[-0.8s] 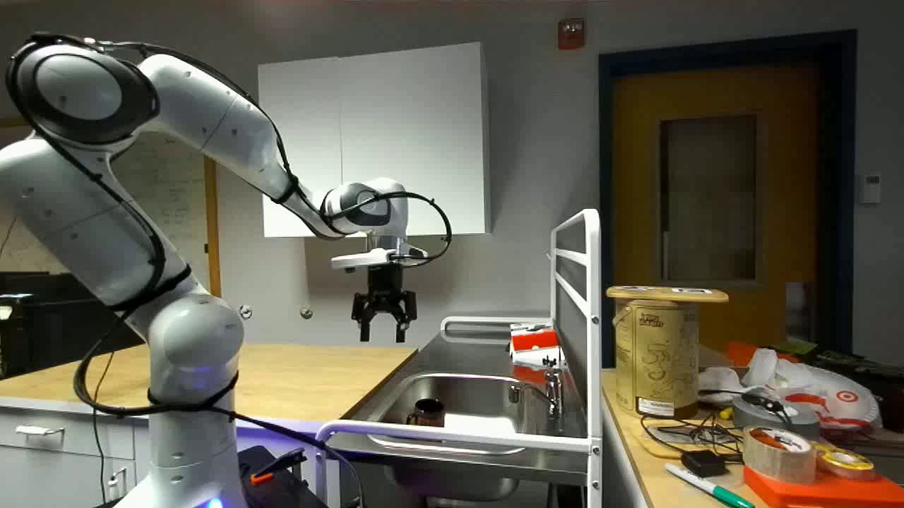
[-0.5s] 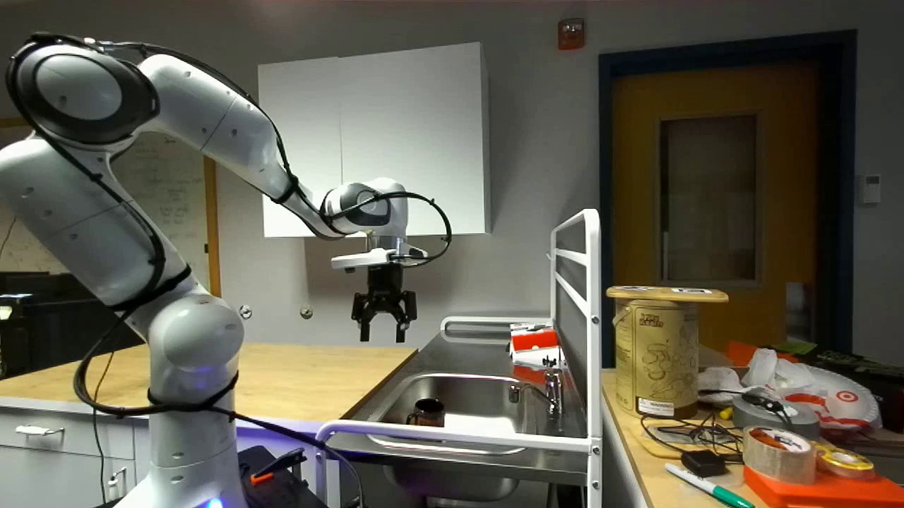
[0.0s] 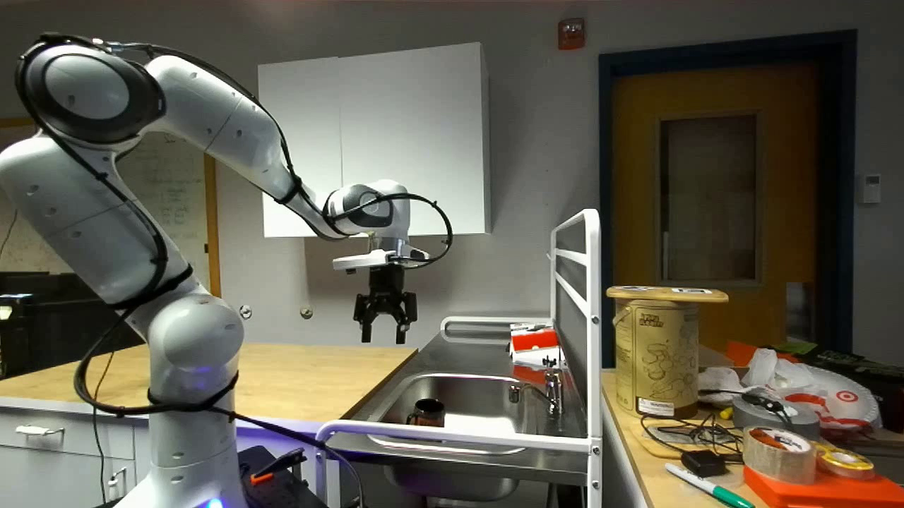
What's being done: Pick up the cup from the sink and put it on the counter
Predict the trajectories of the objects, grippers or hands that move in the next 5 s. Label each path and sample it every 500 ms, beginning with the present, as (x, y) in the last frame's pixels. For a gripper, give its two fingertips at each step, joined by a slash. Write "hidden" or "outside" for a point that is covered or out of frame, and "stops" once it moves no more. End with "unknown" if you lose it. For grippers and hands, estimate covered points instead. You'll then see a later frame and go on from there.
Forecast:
gripper: (400, 344)/(368, 342) (425, 340)/(401, 337) (453, 344)/(434, 338) (451, 364)/(432, 357) (438, 400)/(417, 394) (434, 423)/(411, 418) (442, 417)/(419, 411) (454, 403)/(432, 398) (459, 404)/(437, 397) (458, 416)/(437, 407) (456, 432)/(436, 423)

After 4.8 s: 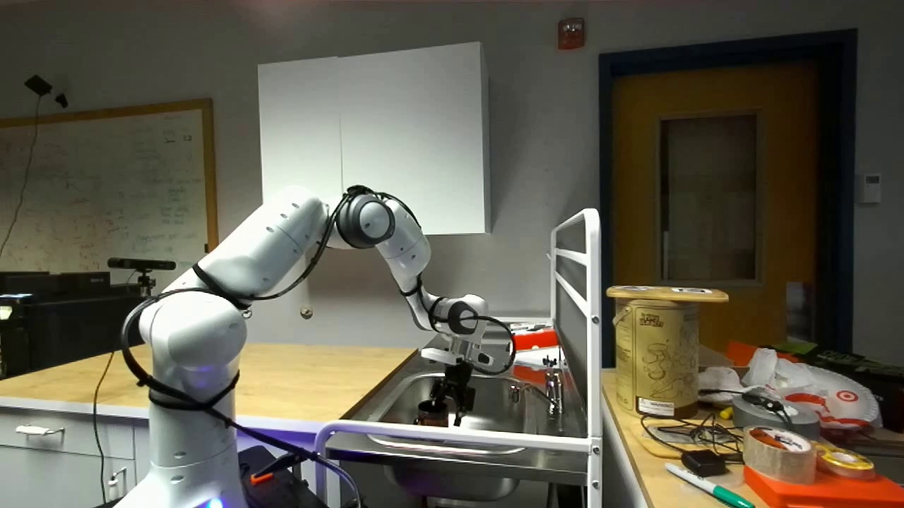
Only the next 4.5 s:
brown glass mug: (432, 419) (434, 418) (435, 417) (439, 414) (444, 399) (451, 368) (452, 339) (452, 336) (453, 345) (453, 356)
gripper: (457, 426)/(436, 417) (451, 434)/(439, 428) (447, 426)/(445, 425) (453, 422)/(450, 420) (459, 398)/(457, 397) (463, 365)/(461, 365) (462, 334)/(460, 333) (461, 330)/(459, 329) (460, 344)/(459, 343) (462, 352)/(460, 351)

